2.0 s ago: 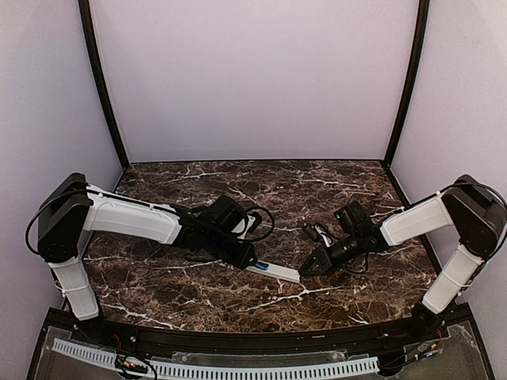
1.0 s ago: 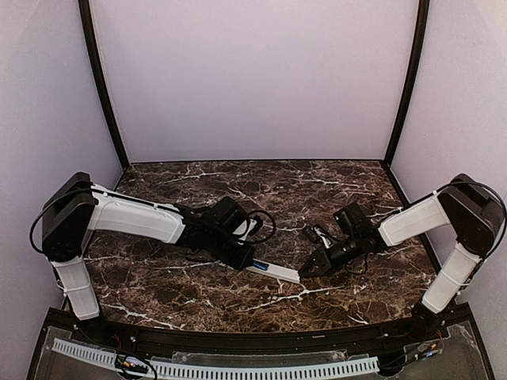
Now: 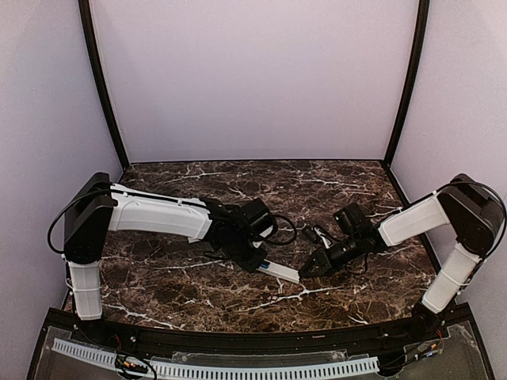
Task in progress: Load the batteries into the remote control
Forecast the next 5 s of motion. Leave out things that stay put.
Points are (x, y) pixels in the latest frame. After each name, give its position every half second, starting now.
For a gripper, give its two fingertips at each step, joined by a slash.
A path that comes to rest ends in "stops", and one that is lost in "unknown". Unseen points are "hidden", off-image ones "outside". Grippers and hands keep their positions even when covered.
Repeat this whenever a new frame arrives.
white battery cover: (212, 234) (212, 234) (212, 234) (212, 234) (212, 234) (212, 234) (212, 234) (211, 236) (211, 239) (215, 245) (225, 252)
left gripper: (256, 270)/(260, 266) (240, 258)/(246, 253) (224, 246)/(232, 239) (218, 238)/(226, 231) (219, 234)/(227, 227) (218, 233)/(226, 226) (216, 236)/(223, 229) (216, 237)/(223, 231) (217, 237)/(223, 233) (214, 243)/(219, 239) (221, 255)/(227, 251)
right gripper: (299, 272)/(301, 276) (294, 264)/(297, 267) (288, 254)/(293, 258) (289, 262)/(294, 267) (294, 282)/(300, 290) (289, 268)/(293, 278) (286, 255)/(294, 267) (287, 256)/(297, 266) (289, 259)/(300, 267) (284, 246)/(298, 253) (280, 235)/(295, 241)

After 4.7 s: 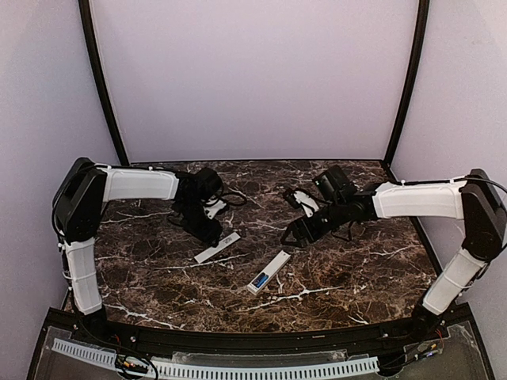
white battery cover: (217, 248) (231, 255) (235, 254) (239, 254) (242, 253) (246, 253) stops
left gripper: (213, 246)/(218, 242) (228, 263)/(234, 258) (220, 258)/(227, 250) (211, 253)/(219, 242) (203, 247)/(211, 235) (195, 242)/(203, 227) (186, 237)/(195, 219) (180, 233)/(189, 213) (187, 234)/(196, 216) (193, 236)/(201, 219) (193, 235)/(200, 218)
right gripper: (281, 240)/(297, 246) (278, 231)/(294, 236) (272, 234)/(286, 237) (266, 236)/(279, 238) (260, 238)/(271, 240) (254, 241)/(264, 241) (248, 243)/(256, 242) (243, 245)/(249, 243) (240, 245)/(246, 242) (237, 245)/(243, 241) (236, 244)/(242, 241)

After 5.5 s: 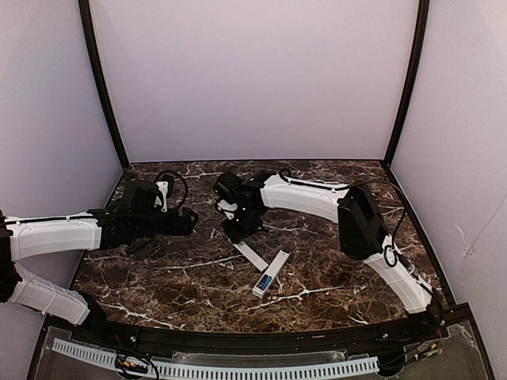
white battery cover: (249, 253) (249, 253) (249, 253) (249, 253) (249, 253) (250, 249) (247, 230) (241, 215) (237, 217) (237, 218) (234, 216)
left gripper: (191, 233)/(199, 215) (190, 234)/(198, 216) (189, 236)/(197, 217) (189, 236)/(196, 218) (189, 236)/(196, 218) (189, 235)/(197, 217) (191, 236)/(203, 217) (204, 236)/(218, 217) (222, 234)/(236, 216) (229, 225)/(238, 214) (231, 215)/(235, 211)
right gripper: (233, 243)/(239, 240) (231, 239)/(238, 237) (230, 234)/(237, 233) (230, 240)/(238, 237) (231, 243)/(239, 240) (233, 241)/(240, 238) (232, 220)/(239, 217) (229, 204)/(235, 201) (226, 204)/(232, 202) (225, 202)/(233, 203) (234, 200)/(245, 211)

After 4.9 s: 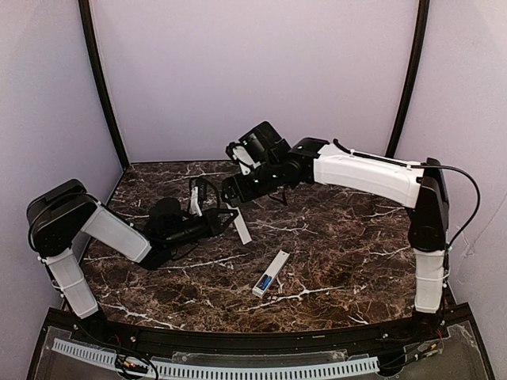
white remote control: (271, 273) (271, 273) (270, 273) (268, 273) (263, 265) stops
white battery cover: (238, 218) (224, 217) (214, 221) (216, 227) (221, 236) (233, 254) (243, 279) (245, 282) (251, 270) (256, 258) (258, 257)
left gripper: (234, 217)/(238, 212) (223, 217)/(226, 212) (215, 220)/(217, 215) (217, 226)/(219, 221) (222, 236)/(225, 231) (235, 255)/(237, 250) (245, 280)/(248, 275) (247, 284)/(250, 279) (242, 281)/(250, 275) (238, 279)/(250, 271) (236, 279)/(251, 271)
right gripper: (224, 201)/(234, 206) (259, 238)/(272, 252) (281, 277)/(296, 293) (266, 278)/(279, 293) (259, 259)/(270, 270) (269, 232)/(288, 239) (270, 249)/(281, 254) (262, 258)/(267, 263) (270, 250)/(274, 254) (279, 242)/(281, 246) (280, 243)/(282, 247)

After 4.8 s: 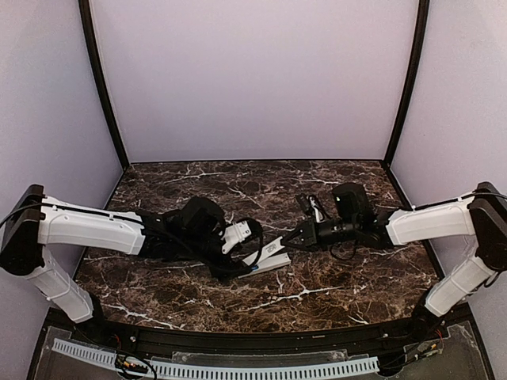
left gripper: (236, 278)/(251, 269) (237, 281)/(253, 273) (239, 281)/(255, 275) (239, 280)/(254, 275) (244, 277)/(258, 273) (244, 274)/(257, 272) stops
right gripper: (280, 241)/(283, 245) (279, 247)/(282, 251) (278, 249)/(281, 253) (278, 249)/(281, 253) (278, 251)/(281, 255) (278, 251)/(281, 255) (280, 252)/(286, 258) (280, 245)/(287, 253) (279, 251)/(286, 258) stops

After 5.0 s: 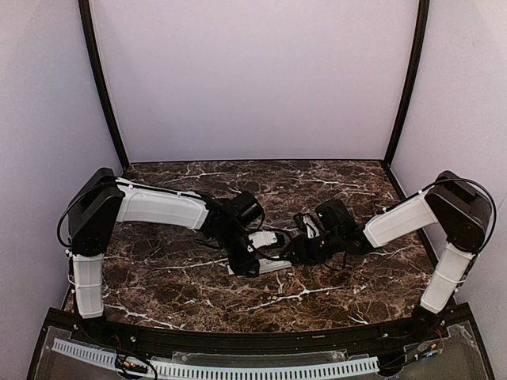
left gripper: (248, 275)/(258, 274) (248, 274)/(258, 272) (246, 273)/(256, 272) (244, 272)/(254, 272) (246, 272)/(255, 271) (248, 272)/(258, 270) (250, 273)/(259, 271) (253, 271)/(261, 269) (256, 269)/(264, 268) (257, 270)/(265, 269) (258, 273)/(267, 271)

